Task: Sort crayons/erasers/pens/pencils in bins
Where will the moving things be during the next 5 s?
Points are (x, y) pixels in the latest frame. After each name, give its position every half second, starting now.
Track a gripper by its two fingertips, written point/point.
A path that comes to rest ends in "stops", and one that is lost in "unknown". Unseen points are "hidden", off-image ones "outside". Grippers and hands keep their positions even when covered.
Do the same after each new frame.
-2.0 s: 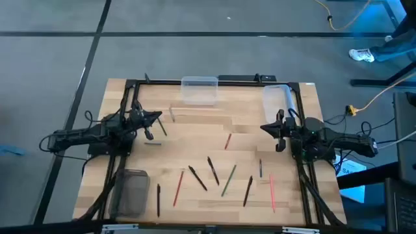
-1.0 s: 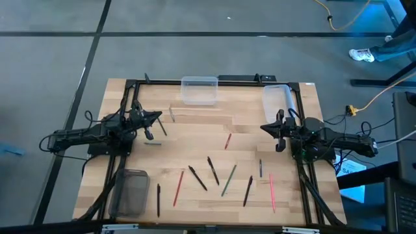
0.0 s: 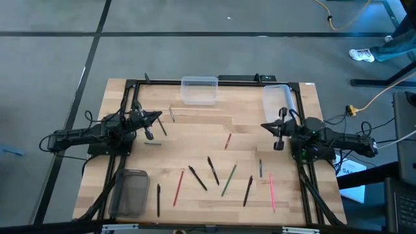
robot's left gripper: (162, 112)/(162, 112) (162, 112)/(162, 112) (165, 116)/(165, 116) (161, 104)/(163, 107) (163, 102)/(166, 106) (162, 101)/(165, 105) (173, 106)/(176, 110) (182, 105)/(184, 109) (184, 112)/(187, 116) stops
robot's right gripper: (261, 126)/(261, 125) (266, 110)/(266, 110) (267, 106)/(267, 106) (258, 112)/(260, 110) (255, 112)/(257, 110) (258, 107)/(261, 105) (257, 108)/(261, 105) (241, 123)/(241, 118) (231, 139)/(228, 135) (231, 139)/(228, 135) (230, 140)/(229, 139)

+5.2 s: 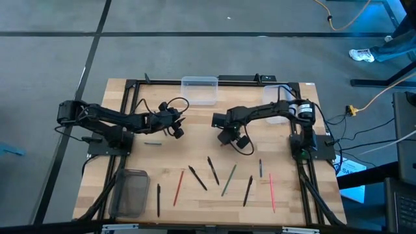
robot's right gripper: (230, 139)/(229, 138) (239, 114)/(239, 113) (274, 98)/(275, 97) (274, 106)/(276, 105) (272, 105)/(276, 103) (257, 91)/(260, 88) (258, 144)/(257, 139) (265, 161)/(261, 158) (262, 165)/(257, 162) (258, 165)/(256, 163) (252, 152)/(251, 151)

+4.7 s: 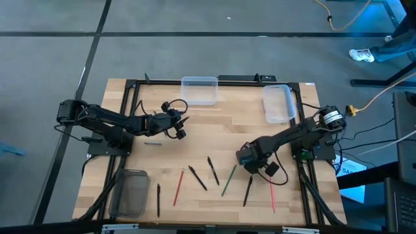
robot's left gripper: (187, 112)/(189, 117) (187, 112)/(189, 117) (187, 112)/(189, 117) (186, 113)/(189, 117) (186, 113)/(189, 117) (186, 113)/(189, 117) (186, 113)/(188, 117) (186, 112)/(188, 116) (180, 110)/(183, 114) (166, 107)/(170, 109) (162, 107)/(166, 110)
robot's right gripper: (257, 162)/(256, 162) (250, 138)/(249, 137) (269, 102)/(270, 102) (274, 102)/(276, 102) (274, 103)/(275, 103) (274, 103)/(275, 103) (270, 104)/(275, 102) (248, 95)/(251, 91) (209, 110)/(212, 106) (182, 115)/(185, 111) (174, 117)/(177, 113)

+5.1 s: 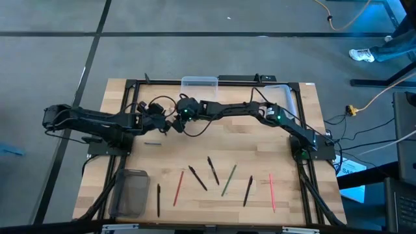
light blue crayon: (172, 114) (172, 114) (172, 114) hidden hidden hidden hidden hidden hidden hidden (207, 125)
robot's right gripper: (175, 117)/(177, 113) (170, 116)/(173, 112) (173, 112)/(176, 109) (168, 113)/(171, 110) (170, 111)/(174, 108) (172, 114)/(175, 111) (175, 118)/(178, 115) (180, 123)/(181, 122) (193, 126)/(194, 125) (202, 130)/(202, 129) (230, 116)/(230, 116)

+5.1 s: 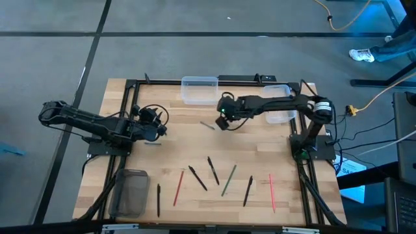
light blue crayon: (207, 125) (207, 125) hidden hidden hidden hidden hidden hidden (265, 106) stops
robot's left gripper: (158, 108)/(162, 111) (158, 108)/(162, 111) (158, 108)/(162, 111) (158, 109)/(162, 112) (159, 110)/(163, 113) (158, 108)/(162, 111) (159, 108)/(163, 111) (165, 112)/(169, 116) (167, 126)/(169, 130) (158, 115)/(161, 119) (155, 113)/(158, 117)
robot's right gripper: (226, 116)/(226, 116) (207, 123)/(209, 120) (206, 125)/(208, 123) (210, 124)/(211, 124) (230, 108)/(231, 108) (271, 99)/(272, 99) (273, 99)/(276, 98) (232, 95)/(236, 91) (195, 121)/(196, 117) (168, 138)/(168, 132) (160, 147)/(160, 139)

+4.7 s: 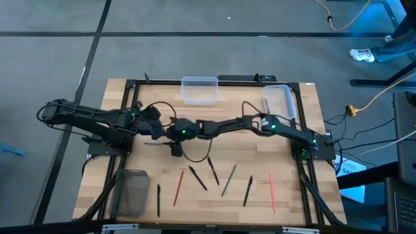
robot's left gripper: (156, 113)/(159, 117) (154, 111)/(158, 115) (154, 109)/(158, 113) (151, 108)/(156, 111) (148, 107)/(152, 109) (152, 98)/(156, 101) (154, 90)/(158, 92) (156, 85)/(161, 87) (153, 87)/(159, 91) stops
robot's right gripper: (161, 144)/(162, 136) (159, 146)/(159, 139) (161, 143)/(161, 143) (165, 141)/(165, 140) (168, 139)/(167, 138) (167, 133)/(167, 131) (168, 134)/(167, 132) (160, 124)/(159, 123) (157, 100)/(157, 99) (156, 87)/(157, 85) (164, 83)/(164, 82)

